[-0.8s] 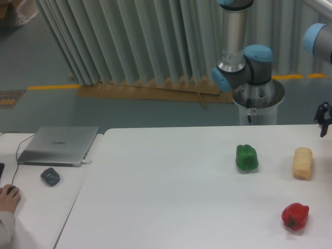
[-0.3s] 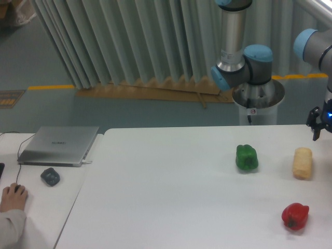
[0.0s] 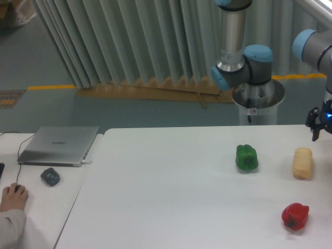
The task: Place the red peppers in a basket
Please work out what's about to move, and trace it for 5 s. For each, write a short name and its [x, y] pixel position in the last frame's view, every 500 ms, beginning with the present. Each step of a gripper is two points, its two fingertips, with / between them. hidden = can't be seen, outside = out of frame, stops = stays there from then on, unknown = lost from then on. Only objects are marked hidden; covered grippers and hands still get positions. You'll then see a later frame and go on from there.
red bell pepper: [295, 216] [295, 216] [295, 216] [295, 216] [295, 216] [295, 216] [295, 216] [294, 216] [293, 216] [308, 195] hidden
gripper: outside/[325, 142] outside/[318, 148] outside/[312, 163] outside/[323, 188] outside/[311, 201] outside/[299, 200] [329, 220]/[296, 206] [324, 226]/[291, 212] [314, 225]/[297, 219] [321, 211]/[307, 207] outside

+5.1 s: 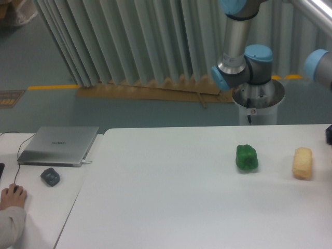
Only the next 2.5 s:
gripper: outside outside outside outside outside outside/[307, 170]

